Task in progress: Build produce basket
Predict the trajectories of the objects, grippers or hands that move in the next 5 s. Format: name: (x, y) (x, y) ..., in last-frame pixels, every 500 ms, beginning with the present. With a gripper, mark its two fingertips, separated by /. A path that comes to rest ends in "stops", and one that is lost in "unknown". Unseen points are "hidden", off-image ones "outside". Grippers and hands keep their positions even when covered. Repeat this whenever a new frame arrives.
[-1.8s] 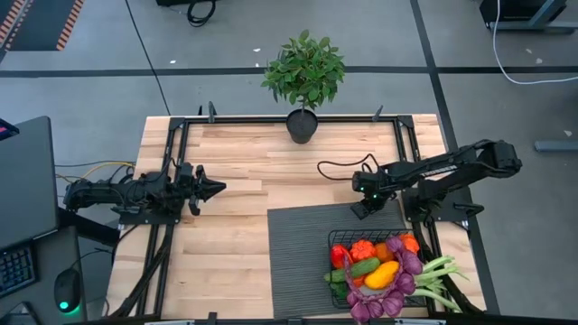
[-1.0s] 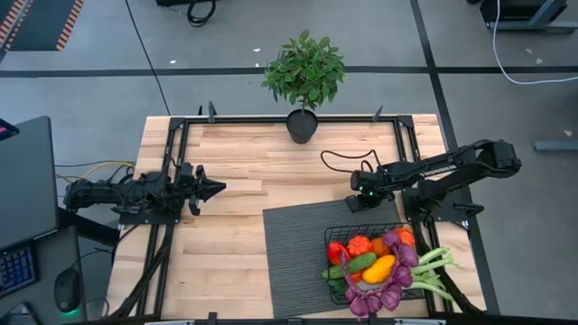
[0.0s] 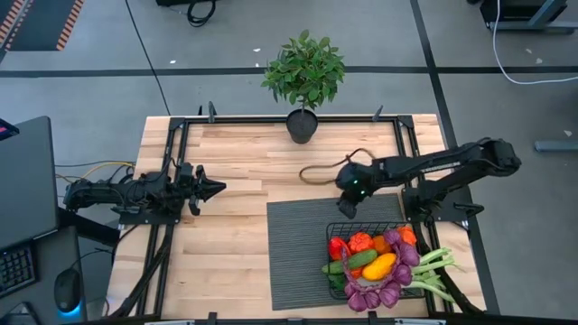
robot's right gripper: (339, 202)/(339, 202) (324, 211)/(324, 210) (323, 208)/(323, 208) (329, 201)/(329, 201) (328, 200)/(328, 200) (335, 190)/(335, 190) (349, 204)/(349, 204) (341, 208)/(341, 208) (344, 207)/(344, 207) (355, 200)/(355, 200) (361, 199)/(362, 198)

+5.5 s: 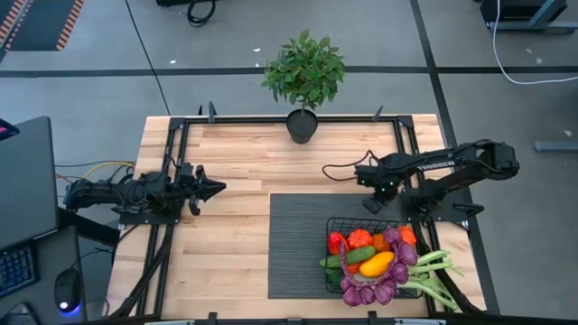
robot's right gripper: (381, 201)/(381, 201) (387, 204)/(387, 204) (383, 205)/(383, 205) (382, 208)/(382, 208) (381, 211)/(381, 211) (381, 211)/(381, 211) (363, 207)/(363, 207) (324, 190)/(324, 190) (350, 184)/(350, 184) (364, 181)/(364, 181) (360, 174)/(360, 174)

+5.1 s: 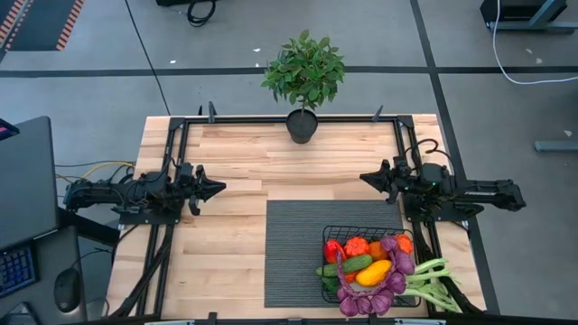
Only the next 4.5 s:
robot's right gripper: (360, 174)/(360, 174) (357, 184)/(357, 184) stops

